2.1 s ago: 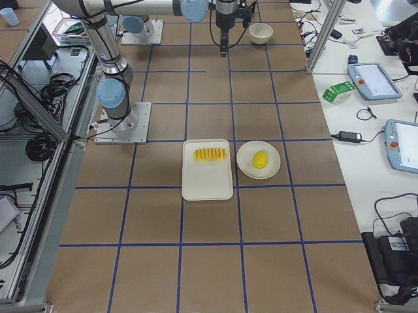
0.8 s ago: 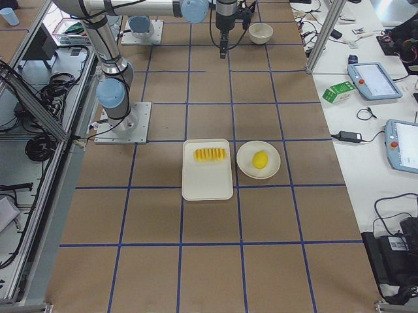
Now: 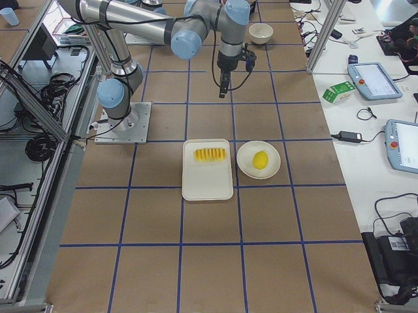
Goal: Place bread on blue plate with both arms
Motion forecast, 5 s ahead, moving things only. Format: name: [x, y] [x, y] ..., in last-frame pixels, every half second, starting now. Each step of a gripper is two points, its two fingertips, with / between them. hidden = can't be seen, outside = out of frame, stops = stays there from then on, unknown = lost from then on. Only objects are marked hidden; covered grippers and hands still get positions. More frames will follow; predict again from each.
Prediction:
yellow ridged bread: [210, 155] [210, 155] [210, 155] [210, 155] [210, 153] [214, 139] [217, 126] [221, 111] [223, 92] [224, 78] [224, 71]
black robot gripper: [222, 98]/[223, 93] [218, 123]/[218, 117] [213, 148]/[213, 141] [212, 158]/[212, 150] [212, 161]/[212, 153] [216, 145]/[216, 139] [220, 129]/[220, 124] [223, 113]/[224, 110] [225, 94]/[225, 90] [226, 79]/[226, 76] [226, 72]/[226, 69]

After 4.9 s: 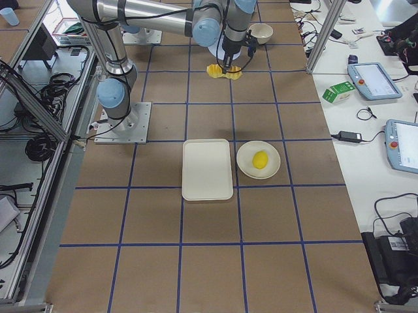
yellow ridged bread: [224, 72] [225, 68] [227, 63] [229, 58] [226, 58] [220, 61] [219, 64] [218, 67] stops
blue plate: [224, 48] [221, 60] [220, 65] stops
black robot gripper: [225, 74]/[226, 70] [226, 69]/[227, 66] [228, 65]/[228, 61] [229, 60]/[230, 56] [226, 60]/[227, 56] [222, 62]/[222, 59] [221, 64]/[221, 61] [220, 67]/[220, 63] [223, 64]/[224, 60] [227, 60]/[228, 56] [224, 57]/[224, 53]

